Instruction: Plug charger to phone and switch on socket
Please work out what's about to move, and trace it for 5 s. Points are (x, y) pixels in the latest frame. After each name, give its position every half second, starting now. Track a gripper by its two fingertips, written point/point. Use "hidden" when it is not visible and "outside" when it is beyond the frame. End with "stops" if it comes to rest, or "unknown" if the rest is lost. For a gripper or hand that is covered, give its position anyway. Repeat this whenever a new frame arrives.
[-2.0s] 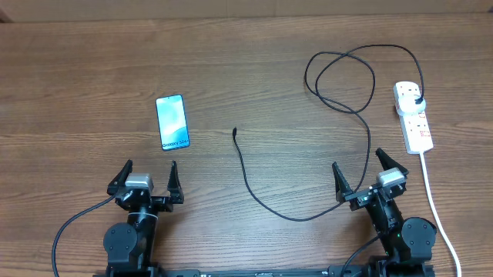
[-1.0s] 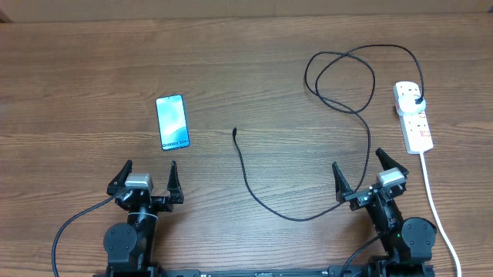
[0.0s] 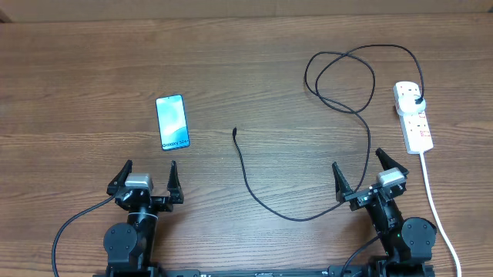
robot's left gripper: (132, 162)/(173, 162) (132, 162)/(173, 162) (132, 162)/(173, 162) (132, 162)/(173, 162) (132, 162)/(173, 162) (132, 162)/(173, 162) (132, 162)/(173, 162) (132, 162)/(173, 162) (132, 162)/(174, 162) (127, 153)/(171, 155) (122, 103)/(167, 104)

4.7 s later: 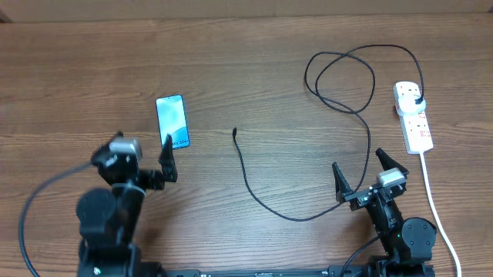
robot's left gripper: (123, 135)/(168, 137) (124, 88)/(168, 88) (147, 96)/(184, 94) (154, 117)/(189, 108) (152, 120)/(187, 113) (157, 125)/(190, 119) (158, 128)/(190, 122) (158, 127)/(189, 121) stops

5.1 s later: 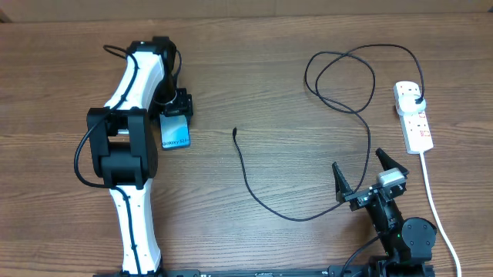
blue-screen smartphone: (173, 121) (171, 103) (173, 88) (186, 81) (197, 80) (198, 84) (197, 89) (195, 94) stops
robot's left gripper: (162, 123)/(187, 119) (159, 103)/(185, 98) (153, 81)/(180, 71) (174, 82)/(196, 66) (188, 83)/(209, 63) (184, 86)/(205, 67) (183, 88)/(202, 67) (187, 105)/(205, 85) stops
robot's right gripper: (336, 164)/(376, 150) (336, 164)/(376, 150) (336, 164)/(376, 150) (336, 164)/(376, 150) (336, 164)/(376, 150) (336, 164)/(376, 150) (336, 164)/(376, 150) (336, 164)/(376, 150) (338, 162)/(377, 149) (342, 158)/(383, 146) (337, 143)/(375, 131)

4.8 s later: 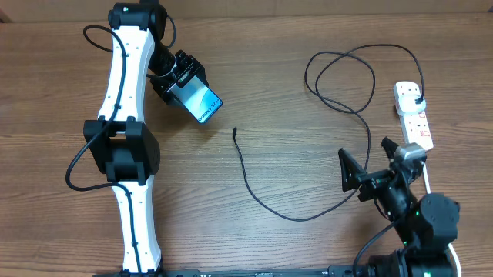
blue-screen smartphone: (195, 96) (197, 96) (210, 88) (219, 83) (224, 79) (229, 75) (229, 75) (229, 75) (229, 76) (227, 78) (226, 80)
robot's left gripper: (187, 105)/(206, 85) (189, 104)/(208, 84) (208, 98)/(223, 74) (220, 91)/(231, 64) (226, 87)/(234, 57) (226, 86)/(234, 57) (226, 86)/(234, 57) (226, 87)/(233, 58) (225, 88)/(233, 58) (224, 89)/(232, 60) (221, 93)/(231, 65)
robot's right gripper: (342, 150)/(381, 139) (331, 138)/(366, 127) (319, 140)/(349, 133) (312, 144)/(338, 136) (318, 132)/(339, 147) stops

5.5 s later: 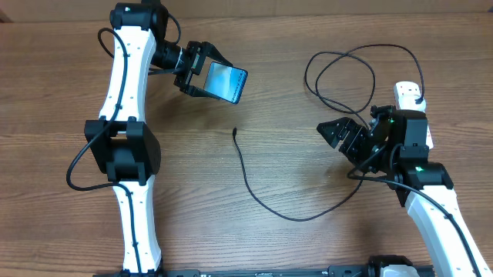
blue-screen smartphone: (224, 82) (227, 86) (229, 92) (229, 94) (235, 97) stops
robot's left gripper: (220, 94)/(230, 66) (225, 100)/(237, 74) (226, 104)/(238, 79) (226, 105)/(239, 80) (234, 108)/(247, 83) (237, 109)/(251, 85) (238, 110)/(252, 85) (237, 110)/(251, 86) (237, 110)/(251, 86) (237, 109)/(251, 85) (234, 108)/(248, 84)
robot's right gripper: (320, 128)/(341, 145) (313, 117)/(334, 130) (290, 98)/(311, 109) (258, 92)/(279, 100) (248, 94)/(266, 101) (247, 100)/(261, 106) (244, 99)/(255, 104) (244, 98)/(253, 102) (244, 98)/(248, 99) (246, 98)/(246, 98) (243, 96)/(244, 96)

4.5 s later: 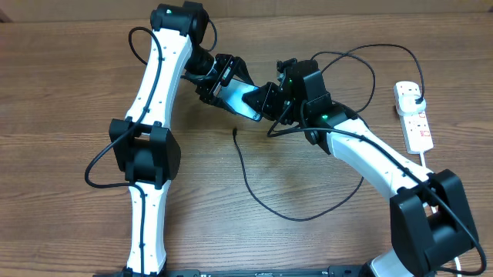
blue-screen smartphone: (240, 99) (237, 98) (238, 99) (278, 91) (285, 73) (286, 46) (285, 32) (283, 30) (280, 28) (275, 28) (274, 27)
robot's left gripper: (237, 109)/(251, 85) (234, 108)/(248, 84) (235, 114)/(254, 81) (223, 72)/(243, 49) (205, 53)/(228, 30) (229, 44)/(254, 25) (253, 39)/(265, 15) (270, 34)/(276, 15) (272, 25)/(274, 21) (275, 19)/(276, 11) (277, 16)/(278, 13)
robot's right gripper: (246, 98)/(246, 98) (243, 96)/(244, 96) (245, 99)/(245, 99) (288, 92)/(288, 92) (295, 77)/(295, 77) (289, 47)/(289, 47) (293, 33)/(293, 33) (285, 36)/(285, 36) (284, 36)/(284, 36) (280, 34)/(280, 34) (278, 35)/(278, 35)

